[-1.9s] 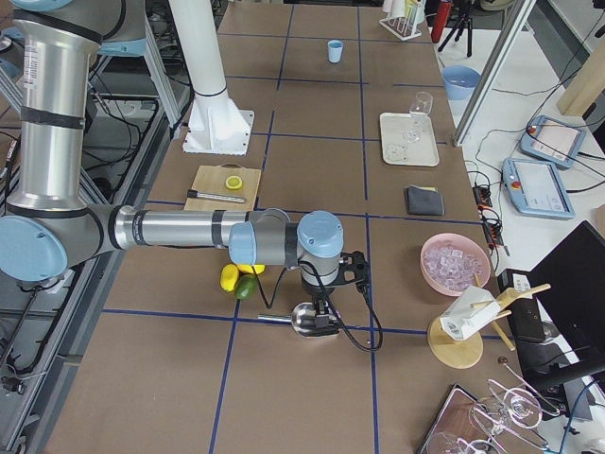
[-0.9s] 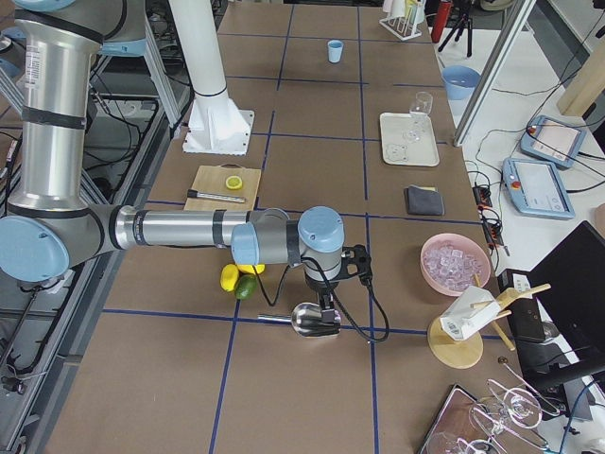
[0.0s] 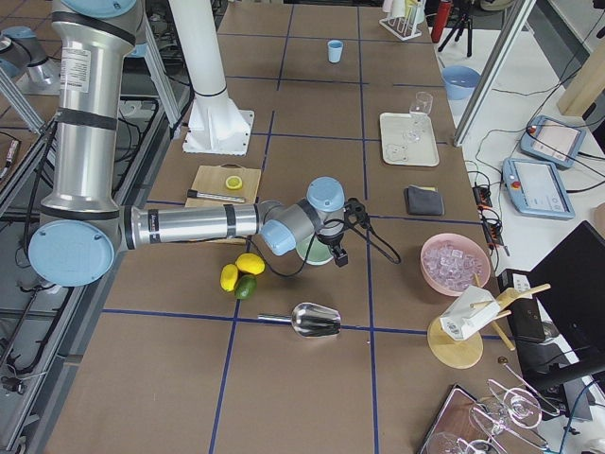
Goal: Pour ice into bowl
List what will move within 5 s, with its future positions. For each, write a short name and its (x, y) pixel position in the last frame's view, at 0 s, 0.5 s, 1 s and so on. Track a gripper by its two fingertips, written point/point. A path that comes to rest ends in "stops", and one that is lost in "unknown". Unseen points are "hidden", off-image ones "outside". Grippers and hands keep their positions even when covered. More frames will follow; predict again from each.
light green bowl: (315, 249) (315, 249) (317, 239) (327, 204) (336, 169) (339, 133) (334, 106) (331, 100) stops
robot's right gripper: (325, 239)/(339, 263) (321, 244)/(333, 267) (322, 253)/(329, 267) (328, 255)/(329, 257) (343, 203)/(343, 204) (340, 143)/(340, 144) (335, 115)/(335, 116) (329, 109)/(329, 110) (331, 106)/(331, 113) (354, 111)/(356, 126) (378, 145)/(387, 162)

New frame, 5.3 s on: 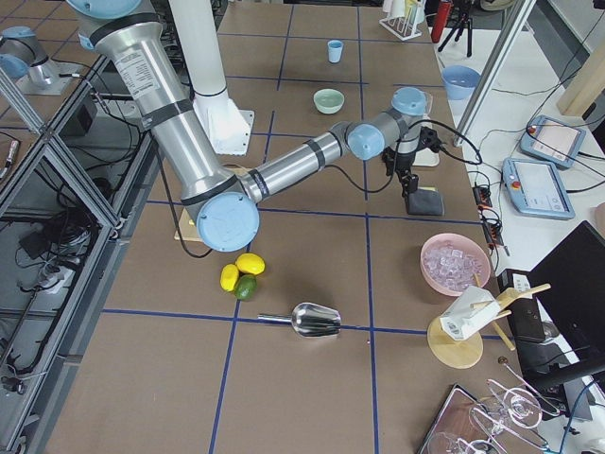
robot's left gripper: outside outside outside (345, 2)/(336, 10) (336, 10)/(328, 18) (330, 26)/(326, 33) (327, 33)/(324, 41) (330, 41)/(327, 50) (332, 48)/(330, 57) stops
robot's right gripper: (390, 178)/(405, 197) (380, 243)/(400, 269) (361, 272)/(379, 302) (346, 275)/(362, 306) (341, 277)/(357, 308) (340, 279)/(355, 310) (340, 279)/(355, 310) (340, 279)/(356, 310) (341, 278)/(357, 310) stops

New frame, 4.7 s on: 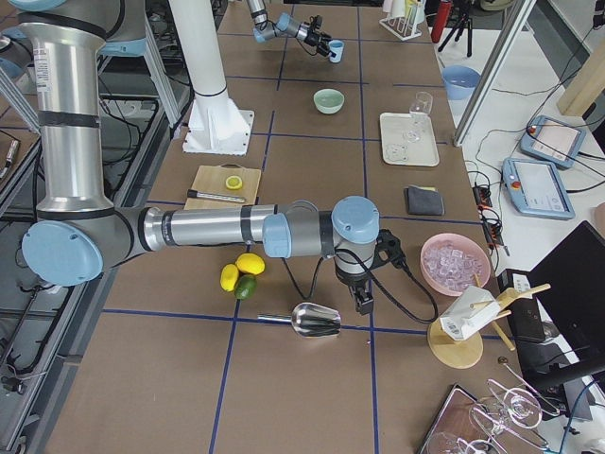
light blue cup: (336, 51) (336, 51) (337, 51) (339, 50) (341, 50) (343, 50) (346, 61) (343, 70) (335, 76) stops
robot's left gripper: (334, 48)/(332, 58) (336, 49)/(335, 59) (337, 51)/(336, 60) (339, 52)/(337, 59) (345, 46)/(341, 55) (348, 51)/(342, 61) (356, 60)/(351, 73) (348, 70)/(342, 83) (342, 74)/(336, 86) stops
robot's right gripper: (344, 277)/(360, 308) (345, 277)/(360, 308) (345, 276)/(361, 307) (345, 276)/(361, 307) (345, 277)/(360, 308) (342, 280)/(356, 312) (339, 283)/(351, 316) stops

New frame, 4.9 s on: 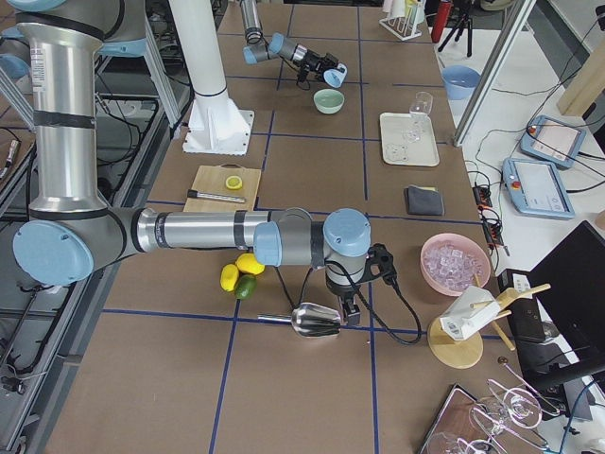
light blue cup: (336, 75) (336, 74) (336, 73) (336, 69) (334, 64) (333, 61) (331, 60) (332, 55) (334, 48) (335, 42) (337, 40)
robot's left gripper: (342, 74)/(336, 83) (341, 74)/(337, 80) (342, 74)/(338, 79) (342, 73)/(338, 78) (341, 62)/(338, 73) (339, 58)/(334, 73) (336, 62)/(330, 72) (336, 59)/(332, 67) (336, 57)/(332, 64) (337, 44)/(335, 51) (337, 41)/(337, 48)

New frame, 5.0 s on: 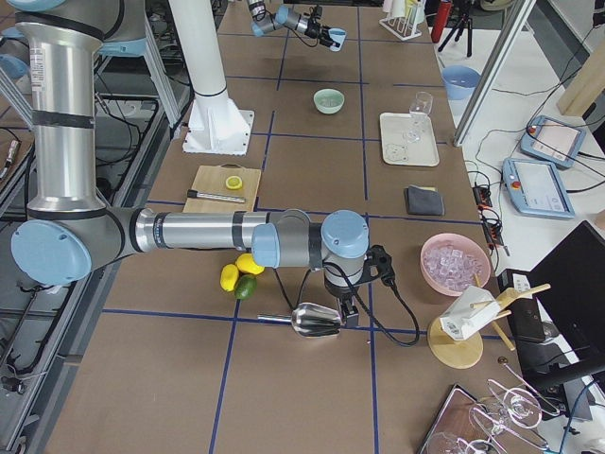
light blue cup: (337, 40) (338, 45) (338, 49) stops
robot's left gripper: (337, 41)/(337, 48) (339, 46)/(339, 53) (339, 48)/(339, 56) (338, 46)/(338, 56) (338, 41)/(337, 50) (344, 29)/(341, 39) (356, 7)/(350, 21) outside outside outside outside
robot's right gripper: (336, 287)/(347, 320) (336, 287)/(347, 320) (336, 287)/(347, 320) (336, 287)/(347, 320) (336, 287)/(347, 320) (336, 287)/(347, 320) (337, 285)/(348, 318) (339, 282)/(350, 314) (342, 272)/(354, 304) (344, 242)/(358, 272) (348, 184)/(360, 210)

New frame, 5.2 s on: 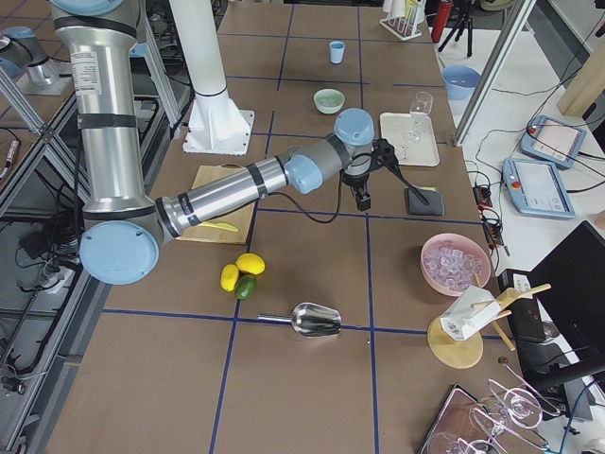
light green bowl: (328, 100) (328, 100) (328, 100) (328, 100) (329, 101) (336, 100) (346, 98) (350, 119) (347, 173) hidden hidden
robot's right gripper: (349, 166)/(360, 190) (342, 126)/(347, 144) (339, 100)/(341, 116) (332, 101)/(333, 115) (332, 110)/(332, 115) (334, 107)/(334, 107) (348, 104)/(348, 105) (361, 133)/(361, 134) (357, 189)/(357, 190) (337, 237)/(337, 239) (332, 252)/(335, 259)

